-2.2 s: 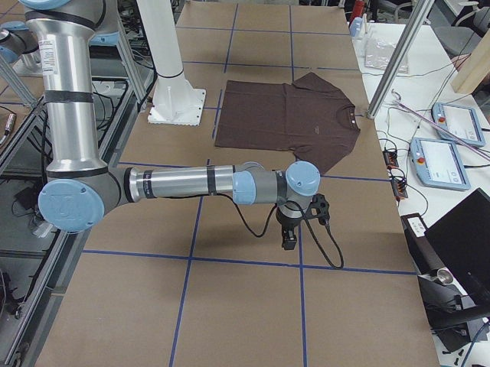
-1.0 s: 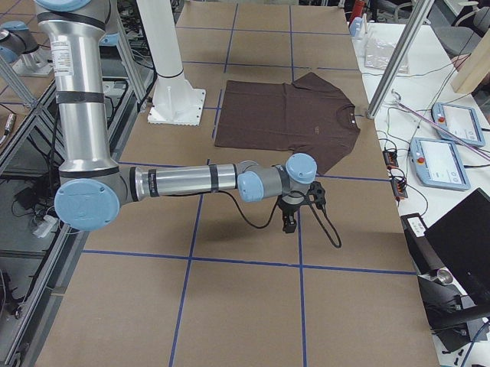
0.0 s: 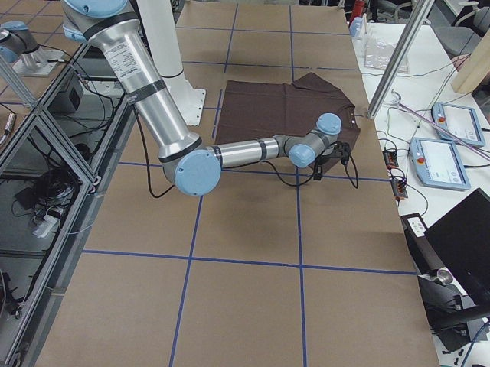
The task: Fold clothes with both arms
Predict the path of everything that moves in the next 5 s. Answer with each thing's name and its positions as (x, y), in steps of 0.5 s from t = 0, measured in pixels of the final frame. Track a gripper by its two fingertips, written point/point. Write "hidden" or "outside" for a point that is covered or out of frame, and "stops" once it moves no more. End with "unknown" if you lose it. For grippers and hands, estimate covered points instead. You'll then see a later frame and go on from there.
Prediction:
robot's left gripper: outside outside outside outside outside outside outside outside outside/(279, 3) (297, 30)/(297, 35) (306, 57)/(308, 63)
robot's right gripper: (316, 164)/(315, 180) (319, 162)/(318, 176) (320, 165)/(319, 177) (320, 168)/(319, 176) (321, 170)/(321, 170) (324, 147)/(324, 148) (322, 131)/(322, 132) (323, 129)/(323, 131) (314, 113)/(312, 126) (304, 120)/(301, 138) (299, 131)/(296, 151)

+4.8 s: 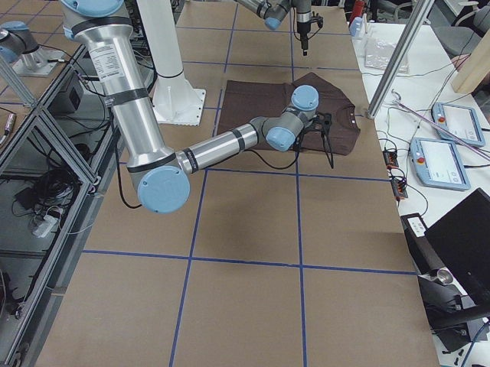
robot's left gripper: (301, 48)/(303, 54) (310, 65)/(312, 72) (312, 69)/(313, 75) (311, 72)/(312, 77) (313, 76)/(314, 77) (316, 80)/(316, 80) (316, 88)/(316, 89) (314, 93)/(314, 93) (311, 93)/(313, 95) (295, 84)/(299, 87) (288, 80)/(290, 83)
robot's right gripper: (301, 127)/(297, 146) (297, 135)/(295, 155) (296, 138)/(294, 158) (296, 138)/(294, 158) (297, 138)/(295, 158) (297, 140)/(294, 161) (296, 143)/(293, 163) (296, 142)/(294, 162) (297, 140)/(295, 160) (264, 129)/(258, 147) (227, 130)/(219, 144)

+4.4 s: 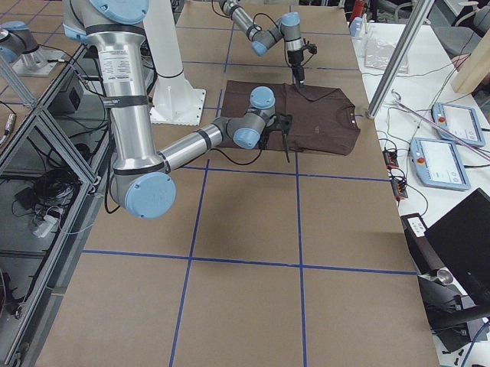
robot's left gripper: (300, 86)/(304, 89) (288, 81)/(291, 83) (287, 80)/(289, 82) (287, 80)/(289, 82) (286, 79)/(289, 82) (285, 77)/(287, 79) (258, 68)/(262, 70) (228, 74)/(231, 78) (223, 79)/(226, 84) stops
robot's right gripper: (275, 130)/(270, 148) (233, 129)/(226, 144) (218, 136)/(210, 147) (216, 140)/(211, 147) (216, 143)/(213, 147) (215, 144)/(215, 144) (216, 138)/(216, 138) stops

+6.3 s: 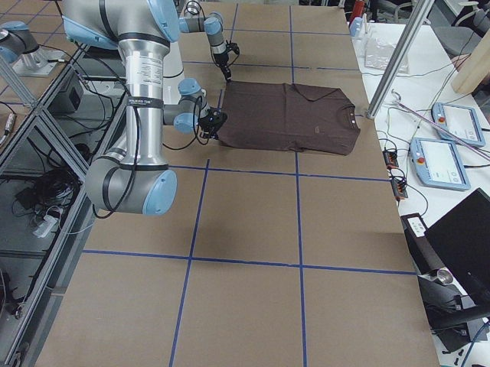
dark brown T-shirt: (287, 119) (287, 119) (287, 119) (286, 118) (285, 117) (280, 116) (273, 116) (280, 117) (293, 119) (298, 119) (299, 120)
robot's left gripper: (227, 81)/(229, 83) (228, 81)/(229, 83) (227, 81)/(229, 83) (227, 82)/(228, 83) (227, 81)/(227, 81) (219, 69)/(219, 69) (216, 62)/(216, 62) (249, 68)/(249, 68) (295, 68)/(295, 68) (314, 71)/(314, 71) (318, 78)/(318, 78)
robot's right gripper: (217, 139)/(217, 139) (217, 138)/(216, 138) (217, 138)/(216, 138) (216, 138)/(216, 138) (216, 138)/(216, 138) (203, 133)/(203, 133) (206, 123)/(206, 123) (243, 124)/(243, 124) (291, 134)/(291, 134) (316, 142)/(316, 142) (318, 145)/(318, 145)

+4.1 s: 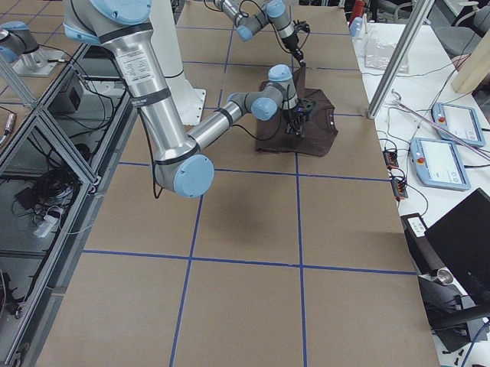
dark brown T-shirt: (296, 119) (299, 119) (299, 120) (299, 120) (299, 120) (299, 120) (299, 120) (299, 120) (299, 120) (290, 122) (279, 124)
robot's left gripper: (302, 66)/(303, 66) (315, 74)/(315, 74) (319, 79)/(319, 79) (319, 79)/(320, 80) (316, 73)/(319, 76) (307, 70)/(311, 72) stops
robot's right gripper: (300, 137)/(300, 137) (318, 142)/(318, 142) (318, 145)/(318, 145) (317, 147)/(317, 147) (318, 145)/(317, 147) (303, 136)/(299, 144) (273, 139)/(266, 146) (272, 143)/(265, 150) (273, 145)/(267, 152) (271, 147)/(270, 148) (256, 129)/(256, 129)

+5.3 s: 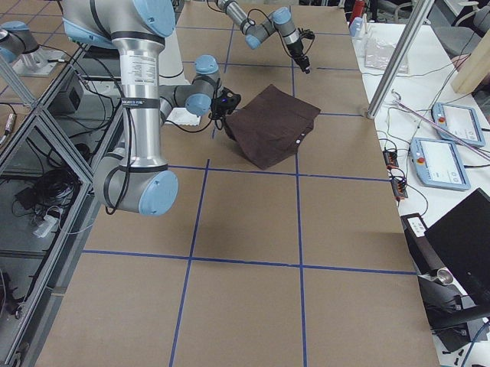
dark brown T-shirt: (272, 125) (246, 128) (243, 128) (243, 128) (243, 128) (249, 125) (266, 114) (280, 106) (292, 100) stops
robot's left gripper: (304, 72)/(307, 74) (299, 72)/(303, 73) (263, 81)/(267, 83) (253, 88)/(256, 90) (257, 89)/(259, 91) (260, 89)/(260, 89) (282, 76)/(282, 76) (317, 71)/(318, 71) (333, 73)/(333, 73) (322, 66)/(325, 67) (319, 65)/(322, 66)
robot's right gripper: (219, 119)/(219, 119) (188, 113)/(185, 118) (211, 109)/(200, 123) (229, 114)/(217, 128) (230, 116)/(218, 130) (231, 116)/(219, 130) (233, 114)/(221, 128) (234, 112)/(222, 126) (239, 108)/(227, 122) (244, 105)/(232, 116) (248, 106)/(239, 115)

